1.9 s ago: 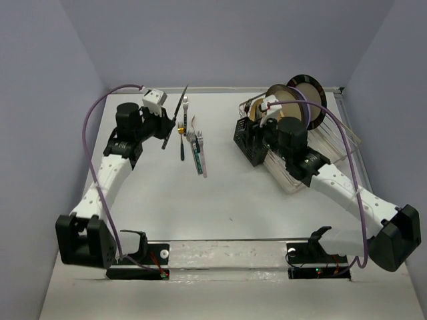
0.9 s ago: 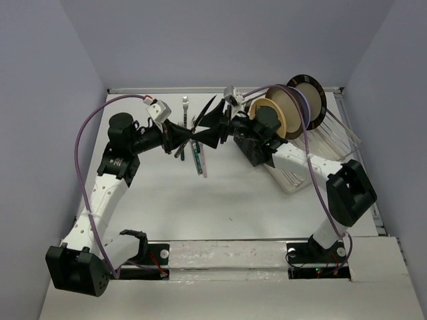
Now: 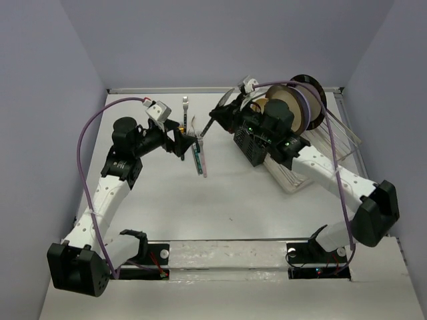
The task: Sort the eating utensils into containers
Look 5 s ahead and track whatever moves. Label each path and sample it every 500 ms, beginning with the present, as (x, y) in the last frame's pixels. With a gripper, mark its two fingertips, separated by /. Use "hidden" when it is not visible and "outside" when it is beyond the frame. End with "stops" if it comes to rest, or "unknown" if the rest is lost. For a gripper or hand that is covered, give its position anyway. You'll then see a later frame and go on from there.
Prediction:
gold fork with dark green handle: (181, 141) (181, 141) (181, 141) (181, 141) (181, 141) (180, 141) (179, 140) (179, 128) (187, 109) (190, 110) (190, 112)
robot's left gripper: (179, 124)/(195, 137) (159, 129)/(180, 134) (159, 136)/(180, 140) (168, 139)/(184, 143) (171, 143)/(185, 146) (175, 144)/(183, 146) (179, 144)/(179, 144) (176, 124)/(176, 124) (184, 116)/(184, 116) (188, 119)/(188, 119) (181, 117)/(194, 124)
robot's right gripper: (211, 111)/(212, 110) (253, 112)/(255, 112) (257, 119)/(258, 119) (251, 129)/(265, 124) (253, 129)/(266, 126) (255, 128)/(268, 125) (257, 127)/(270, 124) (249, 122)/(263, 117) (200, 107)/(210, 100) (184, 111)/(190, 107) (182, 108)/(182, 108)

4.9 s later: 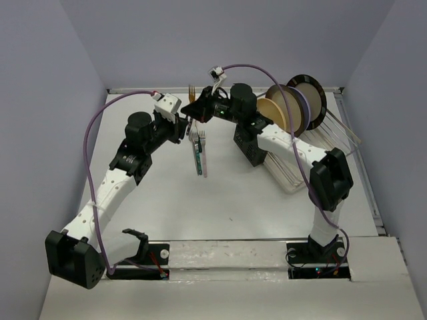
silver fork with black handle: (192, 116) (192, 116) (192, 116) (192, 116) (192, 116) (192, 116) (192, 116) (192, 116) (191, 116) (186, 116) (188, 92)
robot's left gripper: (187, 121)/(187, 121) (169, 118)/(191, 127) (167, 121)/(189, 128) (167, 121)/(189, 128) (168, 123)/(190, 131) (182, 112)/(192, 116) (184, 108)/(193, 111) (188, 116)/(197, 119) (187, 115)/(194, 117) (190, 117)/(190, 117) (181, 96)/(181, 96)
robot's right gripper: (181, 109)/(181, 109) (218, 94)/(218, 94) (235, 94)/(235, 94) (236, 105)/(236, 105) (235, 111)/(245, 108) (233, 104)/(243, 100) (233, 114)/(242, 110) (235, 116)/(245, 111) (235, 116)/(245, 112) (235, 117)/(244, 112) (229, 113)/(241, 107)

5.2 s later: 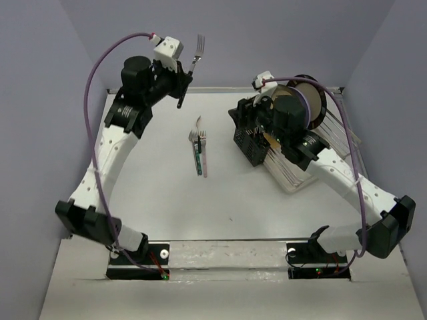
silver fork with black handle: (191, 71) (227, 109) (232, 105) (232, 101) (236, 102) (244, 103) (251, 105) (251, 111) (250, 118) hidden hidden
robot's left gripper: (190, 77)/(190, 77) (227, 113)/(227, 113) (232, 104)/(232, 104) (231, 104)/(232, 104) (229, 105)/(230, 106) (193, 107)/(215, 119) (168, 125)/(189, 132) (167, 126)/(189, 133) (168, 127)/(189, 134) (187, 144)/(196, 147) (190, 146)/(196, 148)
robot's right gripper: (228, 110)/(241, 103) (244, 101)/(259, 94) (245, 98)/(256, 98) (230, 101)/(238, 100) (226, 98)/(226, 98) (247, 97)/(247, 97) (250, 94)/(250, 94) (244, 103)/(244, 102) (237, 110)/(245, 106) (237, 105)/(246, 101) (238, 110)/(247, 106)

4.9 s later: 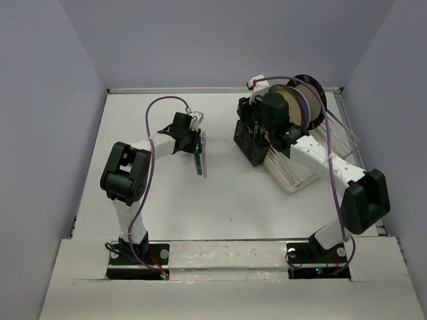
all-silver fork: (194, 153) (194, 149) (187, 148) (177, 152) (187, 142) (196, 133) (207, 125) (223, 118) (240, 110) (248, 109) (248, 111)
robot's left gripper: (189, 147)/(195, 149) (191, 143)/(196, 145) (191, 140)/(191, 140) (180, 145)/(180, 145) (190, 114)/(190, 114) (206, 120)/(206, 120) (207, 120)/(207, 120) (196, 109)/(213, 126) (188, 114)/(207, 127) (184, 120)/(203, 131) (183, 120)/(202, 130)
robot's right gripper: (237, 110)/(246, 106) (238, 111)/(247, 108) (239, 111)/(248, 107) (239, 111)/(248, 107) (219, 122)/(229, 114) (205, 119)/(211, 107) (202, 115)/(205, 110) (208, 107)/(208, 107) (245, 85)/(245, 85) (248, 94)/(248, 94) (247, 96)/(247, 96)

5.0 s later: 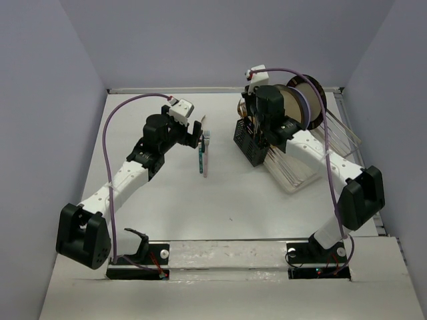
all-silver fork: (248, 111) (246, 106) (246, 109) hidden hidden (242, 119) stops
fork with pink handle: (206, 154) (206, 154) (206, 154) (206, 154) (206, 154) (206, 154) (206, 154) (206, 154) (209, 152) (214, 149) (220, 145)
fork with teal handle: (200, 152) (200, 152) (200, 152) (200, 152) (200, 152) (200, 152) (200, 152) (200, 152) (198, 153) (192, 155) (186, 157)
slim gold utensil with dark handle: (203, 134) (203, 134) (203, 134) (203, 134) (203, 134) (203, 134) hidden hidden hidden hidden (176, 143)
robot's left gripper: (183, 120)/(202, 130) (183, 120)/(202, 130) (183, 120)/(202, 130) (180, 124)/(200, 134) (169, 128)/(189, 136) (154, 135)/(174, 139) stops
robot's right gripper: (247, 96)/(247, 96) (244, 89)/(244, 89) (244, 93)/(244, 93) (242, 105)/(242, 105) (235, 113)/(248, 109) (190, 121)/(199, 115) (199, 155)/(207, 150) (203, 154)/(208, 150) (204, 154)/(209, 151) (211, 153)/(212, 152) (220, 147)/(221, 147)

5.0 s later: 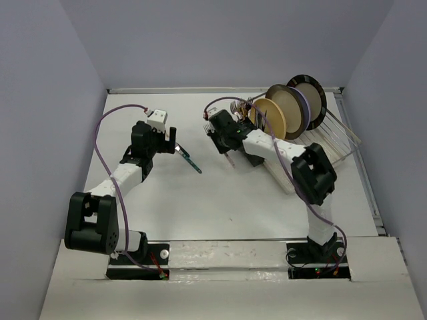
fork with pink handle: (220, 145) (238, 97) (240, 94) (240, 103) (242, 113) (243, 120) hidden hidden hidden hidden hidden
fork with teal handle: (186, 157) (186, 157) (186, 157) (186, 157) (186, 157) (186, 157) (186, 157) (183, 157) (179, 153) (175, 148) (174, 138)
slim gold utensil with dark handle: (176, 143) (176, 143) (176, 143) (176, 143) (176, 143) (176, 143) (176, 143) (178, 142) (181, 140) (184, 138) (185, 137)
robot's left gripper: (153, 135)/(174, 139) (153, 135)/(174, 139) (153, 135)/(174, 139) (154, 135)/(174, 139) (154, 135)/(175, 140) (155, 136)/(175, 140) (170, 150)/(184, 152) (175, 150)/(182, 151) (176, 152)/(177, 152) (176, 156)/(176, 156) (186, 110)/(186, 110)
robot's right gripper: (220, 147)/(221, 147) (238, 90)/(239, 89) (239, 95)/(240, 94) (239, 102)/(241, 102) (241, 113)/(245, 112) (238, 110)/(250, 105) (217, 120)/(226, 115) (214, 132)/(223, 127) (217, 131)/(226, 126) (214, 132)/(222, 127) (210, 123)/(220, 116)

